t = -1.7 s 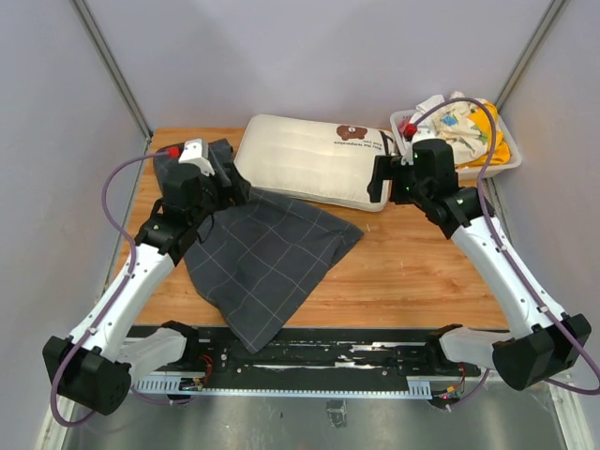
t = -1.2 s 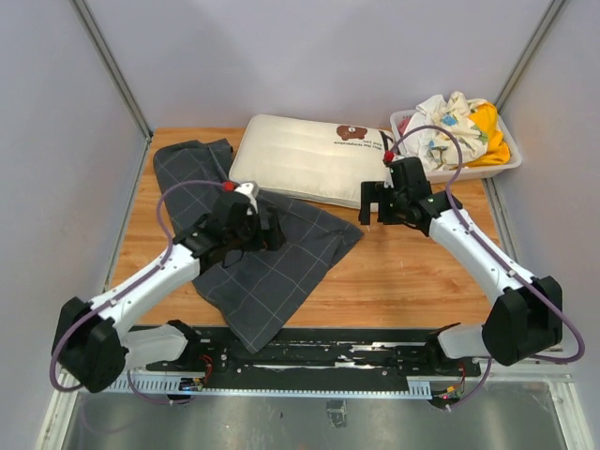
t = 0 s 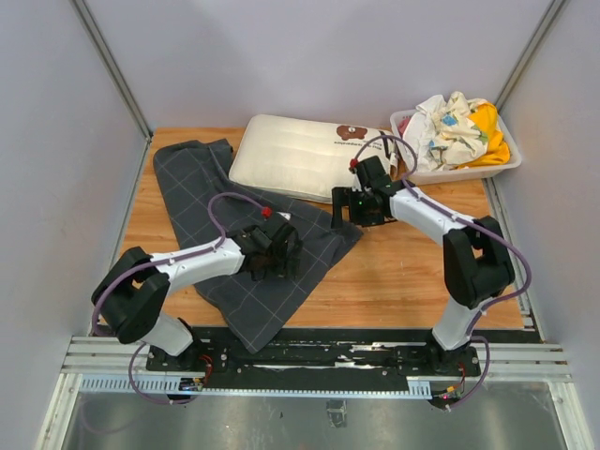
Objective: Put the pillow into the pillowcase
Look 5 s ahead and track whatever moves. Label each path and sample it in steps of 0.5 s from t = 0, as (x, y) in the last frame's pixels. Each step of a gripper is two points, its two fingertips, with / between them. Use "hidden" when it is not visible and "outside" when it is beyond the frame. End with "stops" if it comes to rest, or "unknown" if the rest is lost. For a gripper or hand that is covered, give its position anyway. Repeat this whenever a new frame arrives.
dark grey checked pillowcase: (248, 239) (243, 236) (237, 233) (223, 227) (212, 222) (214, 225) stops
robot's left gripper: (264, 269)/(294, 273) (269, 270)/(278, 269) (263, 266)/(263, 266) (241, 255)/(241, 255) (225, 247)/(225, 247) (209, 244)/(228, 232) (230, 249)/(252, 244) (240, 271)/(263, 273) (245, 275)/(264, 277) (255, 273)/(255, 273) (266, 249)/(266, 249)
robot's right gripper: (333, 226)/(362, 225) (318, 224)/(335, 222) (301, 209)/(302, 209) (271, 203)/(272, 203) (246, 205)/(250, 204) (265, 185)/(285, 183) (301, 208)/(325, 205) (319, 228)/(344, 225) (323, 235)/(348, 232) (328, 237)/(353, 234) (335, 229)/(363, 228)

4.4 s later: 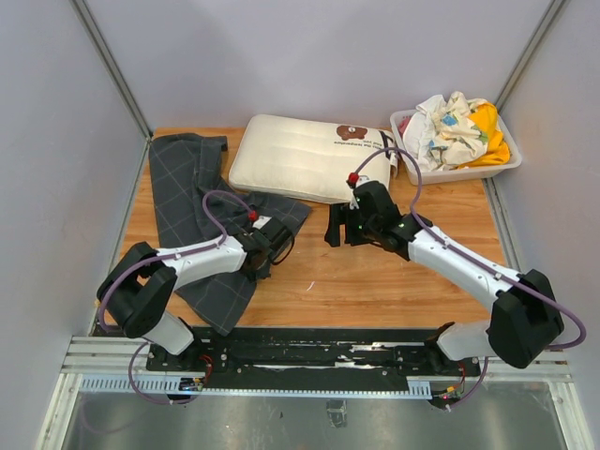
cream pillow with bear print: (313, 161) (313, 161) (312, 161) (311, 160) (332, 173) (355, 188) (368, 201) (381, 213) (389, 221) stops
robot's left gripper: (253, 273)/(257, 274) (263, 254)/(263, 254) (266, 252)/(266, 252) (266, 252)/(266, 252) (263, 247)/(263, 247) (263, 243)/(263, 243) (266, 243)/(266, 243) (263, 242)/(263, 242) stops
robot's right gripper: (327, 237)/(352, 233) (331, 233)/(357, 231) (354, 191)/(382, 197) (356, 190)/(381, 201) (364, 191)/(366, 191) (405, 207)/(407, 208) (455, 240)/(457, 241) (437, 259)/(461, 269) (409, 208)/(441, 218) (337, 208)/(368, 206) (320, 220)/(351, 215)

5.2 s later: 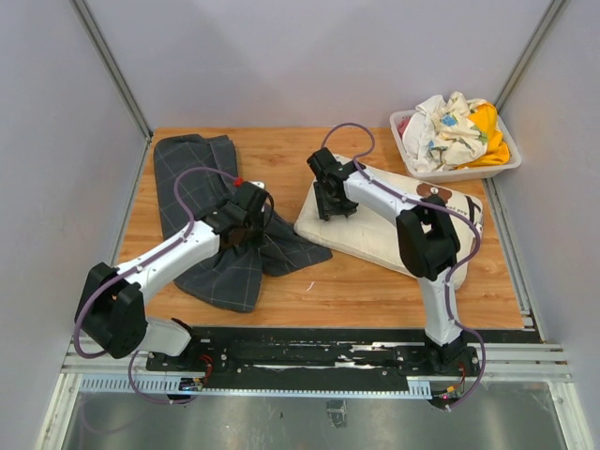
cream pillow with bear print: (389, 221) (396, 225) (389, 234) (366, 267) (361, 269) (363, 261) (346, 247) (348, 233) stops
dark grey checked pillowcase: (222, 227) (222, 227) (222, 222) (216, 217) (217, 217) (214, 219) (213, 218) (214, 214) (219, 211) (221, 215) (223, 213)
robot's left gripper: (259, 241)/(259, 241) (259, 241)/(259, 241) (266, 228)/(266, 228) (264, 202)/(264, 202) (260, 205)/(260, 205) (256, 215)/(256, 215) (261, 221)/(261, 221) (264, 220)/(264, 220) (271, 215)/(271, 215) (275, 217)/(275, 217) (278, 205)/(278, 205)
robot's right gripper: (327, 220)/(344, 217) (342, 216)/(344, 216) (358, 226)/(360, 225) (339, 275)/(341, 274) (328, 280)/(329, 279) (322, 269)/(323, 268) (300, 240)/(301, 239) (303, 232)/(304, 231) (298, 221)/(299, 220) (289, 231)/(310, 227) (320, 230)/(348, 225)

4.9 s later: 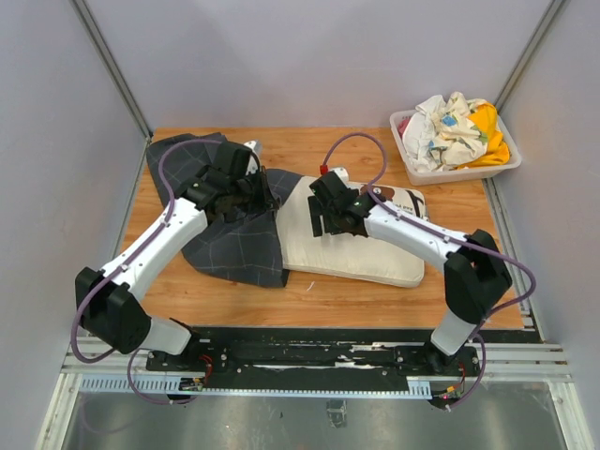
dark grey checked pillowcase: (223, 214) (222, 211) (222, 212) (222, 213) (222, 213) (222, 213) (220, 212) (218, 211) (226, 194) (226, 196) (225, 200)
robot's left gripper: (278, 206)/(278, 206) (280, 201)/(280, 201) (284, 203)/(284, 203) (283, 206)/(283, 206) (283, 206)/(283, 206) (282, 206)/(282, 206) (281, 206)/(281, 206) (281, 206)/(281, 206) (286, 191)/(286, 191) (304, 203)/(304, 203) (300, 232)/(300, 232)
robot's right gripper: (320, 229)/(347, 224) (326, 230)/(327, 230) (313, 214)/(314, 214) (340, 223)/(368, 223) (371, 227)/(405, 231) (317, 220)/(348, 217) (305, 230)/(333, 226) (315, 225)/(316, 225) (322, 221)/(323, 221) (312, 221)/(314, 221) (313, 212)/(314, 212)

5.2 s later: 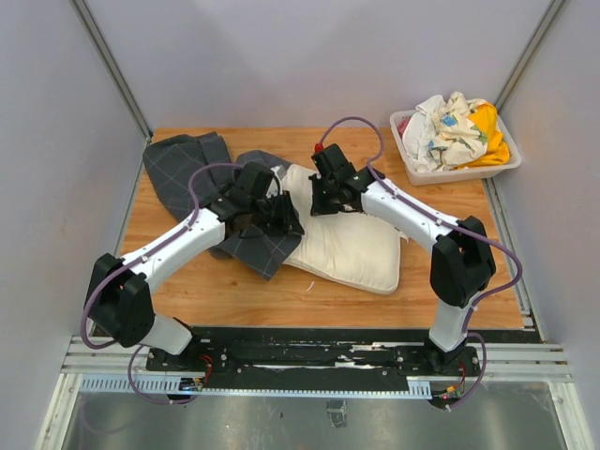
cream pillow with bear print: (336, 230) (342, 240) (347, 249) (348, 250) (349, 251) (349, 252) (347, 250) (345, 248) (346, 251) (368, 247) (379, 252)
dark grey checked pillowcase: (225, 202) (229, 207) (232, 212) (234, 213) (235, 214) (235, 214) (235, 211) (235, 207) (234, 203) (245, 210) (253, 220)
robot's left gripper: (299, 233)/(304, 232) (275, 183)/(296, 180) (278, 189)/(300, 190) (283, 172)/(303, 176) (284, 181)/(303, 186) (286, 195)/(303, 201) (291, 195)/(291, 195) (319, 181)/(319, 181) (321, 187)/(321, 187) (330, 188)/(330, 188) (331, 200)/(339, 198)
robot's right gripper: (313, 213)/(314, 212) (325, 230)/(326, 229) (325, 229)/(326, 228) (323, 230)/(324, 230) (324, 232)/(325, 231) (323, 233)/(324, 232) (322, 233)/(324, 233) (318, 225)/(320, 225) (319, 225)/(320, 225) (341, 224)/(342, 223) (348, 236)/(349, 235)

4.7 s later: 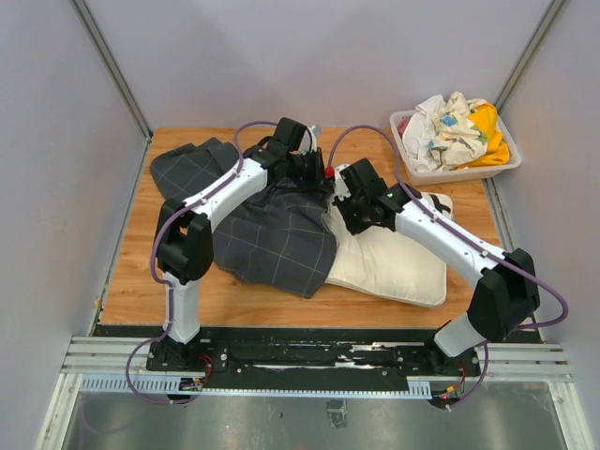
cream pillow with bear print: (380, 244) (378, 260) (387, 253) (391, 251) stops
robot's left gripper: (334, 191)/(334, 191) (318, 199)/(333, 196) (233, 195)/(251, 185) (196, 241)/(213, 224) (209, 233)/(210, 233) (202, 170)/(202, 170) (208, 206)/(225, 194) (217, 210)/(233, 201) (274, 233)/(295, 232) (298, 263)/(322, 270) (300, 291)/(324, 304)
robot's right gripper: (348, 227)/(349, 226) (349, 239)/(350, 238) (360, 233)/(361, 233) (361, 229)/(362, 229) (361, 230)/(362, 229) (360, 230)/(361, 229) (359, 230)/(360, 229) (359, 230)/(360, 229) (349, 227)/(369, 224) (378, 237)/(403, 239) (380, 247)/(405, 250)

